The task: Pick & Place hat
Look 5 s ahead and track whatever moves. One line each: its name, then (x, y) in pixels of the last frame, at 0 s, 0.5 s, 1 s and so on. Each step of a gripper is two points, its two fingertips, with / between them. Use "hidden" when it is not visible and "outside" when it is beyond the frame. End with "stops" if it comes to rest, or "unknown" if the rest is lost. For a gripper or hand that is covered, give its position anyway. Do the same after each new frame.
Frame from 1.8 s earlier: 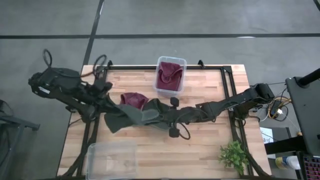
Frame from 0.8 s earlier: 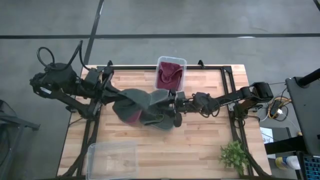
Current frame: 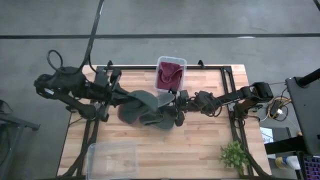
dark green cap: (143, 104) (145, 104) (146, 104) (145, 102) (141, 98) (139, 99) (140, 99) (142, 101) (142, 102) (137, 102) (123, 116)
robot's left gripper: (136, 97)/(136, 97) (132, 91)/(132, 91) (138, 95)/(138, 95) (141, 98)/(141, 98) (131, 86)/(131, 90) (123, 80)/(123, 85) (142, 86)/(143, 91) (146, 87)/(147, 92) (146, 90)/(146, 90) (141, 86)/(141, 86) (126, 99)/(126, 99)

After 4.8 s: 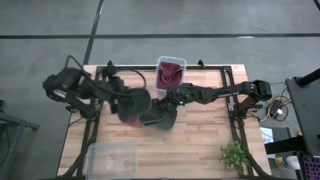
dark green cap: (130, 102) (113, 138) (107, 154) (112, 159) (112, 160) (115, 160) stops
robot's left gripper: (131, 89)/(131, 89) (122, 119)/(122, 119) (120, 143)/(120, 143) (124, 147)/(124, 147) (123, 146)/(123, 147) (124, 143)/(125, 147) (123, 143)/(124, 149) (123, 136)/(123, 142) (135, 115)/(135, 122) stops
robot's right gripper: (156, 108)/(157, 103) (158, 109)/(159, 103) (158, 110)/(159, 104) (158, 111)/(159, 105) (159, 112)/(159, 106) (159, 112)/(159, 106) (162, 117)/(163, 111) (168, 117)/(169, 111) (174, 111)/(178, 106) (175, 113)/(178, 109) (172, 117)/(176, 114)

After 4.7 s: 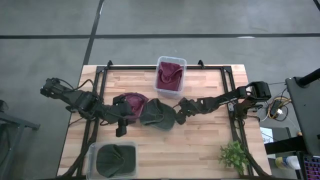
dark green cap: (158, 114) (156, 116) (155, 117) (155, 119) (156, 121) (149, 131) (142, 132) (141, 130) (144, 129) (143, 126) (143, 123)
robot's left gripper: (136, 115)/(136, 122) (136, 115)/(136, 122) (136, 115)/(136, 122) (137, 115)/(137, 122) (142, 107)/(143, 114) (148, 107)/(148, 114) (149, 108)/(149, 115) (148, 110)/(148, 117) (147, 110)/(147, 116) (147, 108)/(148, 114) (144, 106)/(145, 112)
robot's right gripper: (175, 115)/(179, 112) (172, 118)/(175, 114) (171, 118)/(171, 118) (172, 118)/(172, 118) (176, 118)/(176, 118) (169, 125)/(169, 125) (160, 123)/(160, 123) (161, 122)/(161, 122) (161, 120)/(162, 120) (162, 118)/(162, 118) (161, 116)/(161, 116)

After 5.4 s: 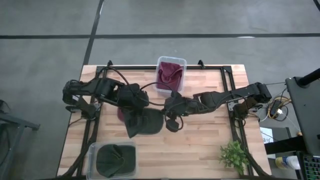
dark green cap: (142, 120) (140, 120) (138, 120) (132, 129) (116, 152) (106, 158) (111, 158) (115, 158) stops
robot's left gripper: (144, 106)/(145, 112) (144, 104)/(144, 110) (143, 107)/(144, 108) (137, 112)/(137, 112) (126, 133)/(126, 133) (117, 143)/(117, 143) (120, 145)/(120, 145) (125, 144)/(126, 148) (124, 141)/(125, 146) (127, 133)/(127, 138) (137, 111)/(136, 116)
robot's right gripper: (160, 113)/(160, 113) (159, 113)/(159, 112) (158, 112)/(158, 112) (158, 115)/(158, 111) (163, 113)/(165, 105) (165, 115)/(167, 107) (164, 115)/(166, 107) (165, 115)/(166, 107) (163, 120)/(164, 112) (158, 121)/(160, 115) (160, 123)/(163, 117)

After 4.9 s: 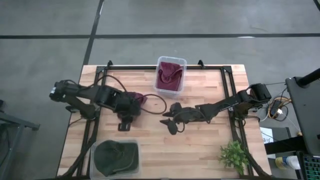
maroon cap: (132, 107) (132, 107) (132, 107) (132, 107) (132, 107) (132, 107) (131, 107) (130, 105) (137, 105) (148, 104) (156, 99)
robot's left gripper: (136, 114)/(135, 120) (141, 100)/(140, 105) (143, 100)/(142, 105) (141, 108)/(143, 112) (140, 107)/(142, 111) (138, 109)/(140, 113) (139, 111)/(142, 115) (138, 113)/(139, 113) (139, 112)/(139, 112) (148, 107)/(148, 108) (152, 102)/(152, 102)
robot's right gripper: (160, 121)/(162, 116) (162, 125)/(164, 118) (165, 126)/(167, 120) (166, 127)/(167, 121) (166, 129)/(167, 122) (166, 129)/(168, 122) (166, 129)/(167, 122) (166, 129)/(167, 122) (166, 129)/(167, 122) (167, 132)/(167, 125) (167, 134)/(168, 127)

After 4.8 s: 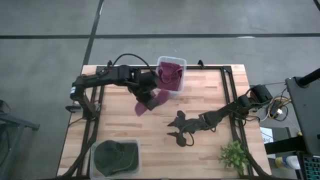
maroon cap: (153, 101) (160, 96) (173, 85) (185, 76) (191, 69) (192, 71) (191, 71) (192, 74) (182, 89) (166, 120) (167, 125)
robot's left gripper: (150, 104)/(150, 104) (155, 100)/(155, 100) (165, 92)/(166, 92) (175, 83)/(175, 83) (181, 77)/(181, 77) (181, 79)/(181, 79) (182, 82)/(182, 82) (182, 81)/(183, 82) (178, 71)/(178, 72) (173, 83)/(173, 83) (173, 87)/(173, 87)
robot's right gripper: (167, 133)/(167, 126) (168, 136)/(168, 128) (167, 135)/(167, 126) (171, 117)/(174, 110) (178, 104)/(184, 99) (178, 99)/(183, 95) (180, 94)/(184, 91) (182, 93)/(182, 93) (183, 92)/(183, 92) (184, 101)/(184, 101) (185, 120)/(185, 120)

